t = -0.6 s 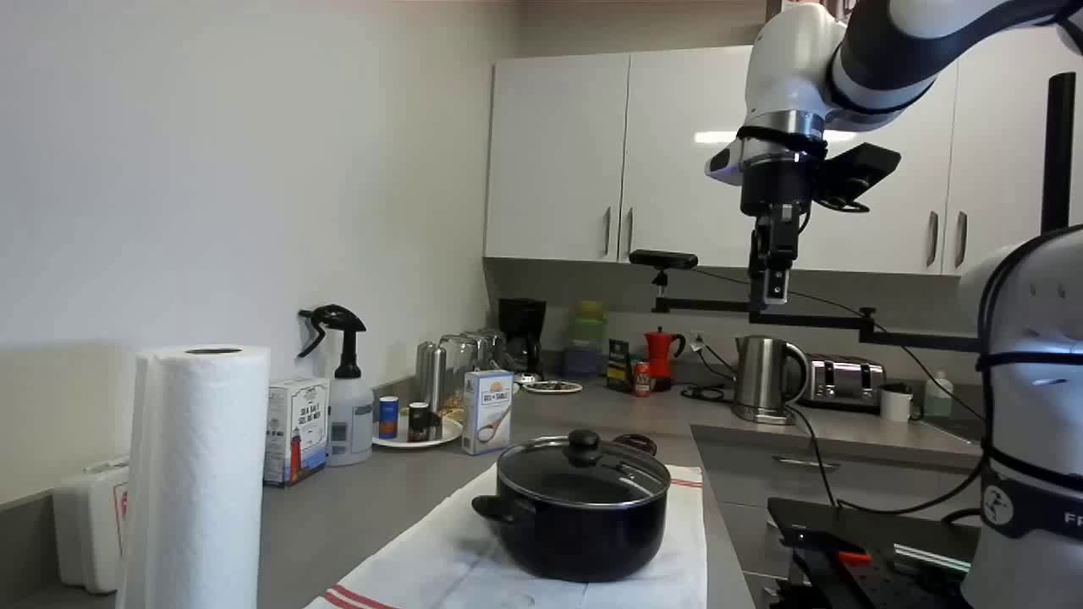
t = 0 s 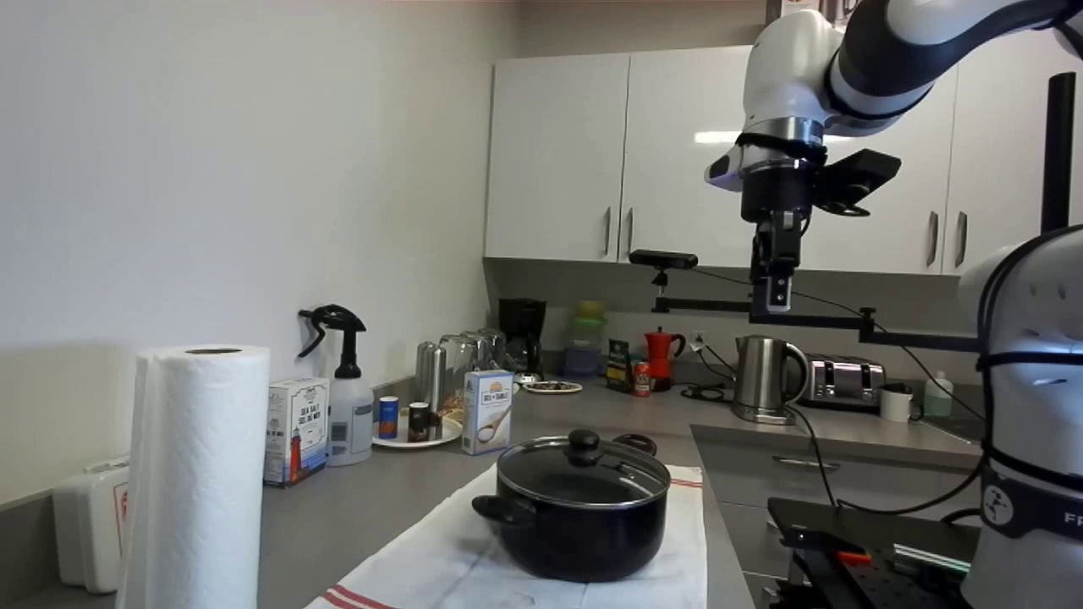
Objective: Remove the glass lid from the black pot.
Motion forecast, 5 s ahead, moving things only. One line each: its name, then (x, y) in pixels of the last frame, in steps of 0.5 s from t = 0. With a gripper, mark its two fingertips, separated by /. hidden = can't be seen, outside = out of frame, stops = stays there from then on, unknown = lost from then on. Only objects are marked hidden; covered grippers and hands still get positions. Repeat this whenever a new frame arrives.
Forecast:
gripper: (758, 315)/(772, 313) (755, 311)/(768, 309) (726, 323)/(732, 324) (689, 353)/(686, 359) (658, 380)/(648, 391) (629, 406)/(616, 420) (611, 422)/(595, 438) (603, 431)/(586, 449) (597, 430)/(579, 447) (592, 433)/(576, 448) (586, 439)/(576, 448)

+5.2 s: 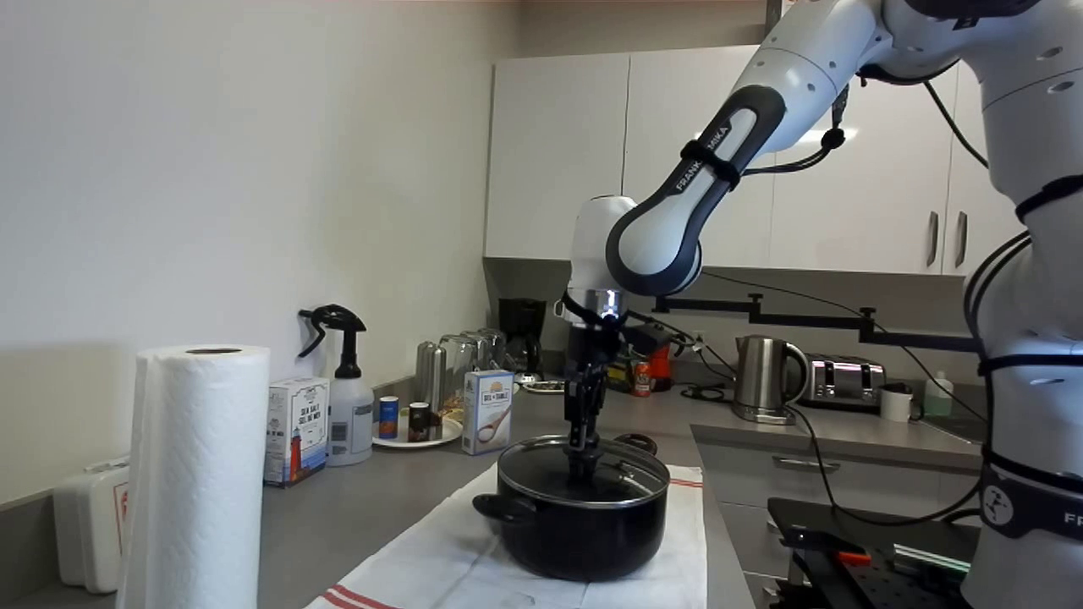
glass lid: (584, 469) (592, 442) (600, 415) (602, 444) (604, 528) (594, 569) (582, 603) (569, 607) (557, 607) stops
gripper: (586, 439)/(576, 448) (585, 407)/(575, 414) (599, 377)/(593, 385) (596, 397)/(597, 410) (592, 466)/(601, 489) (593, 550)/(608, 583) (582, 605)/outside outside outside (544, 606)/outside (518, 531)/(536, 589)

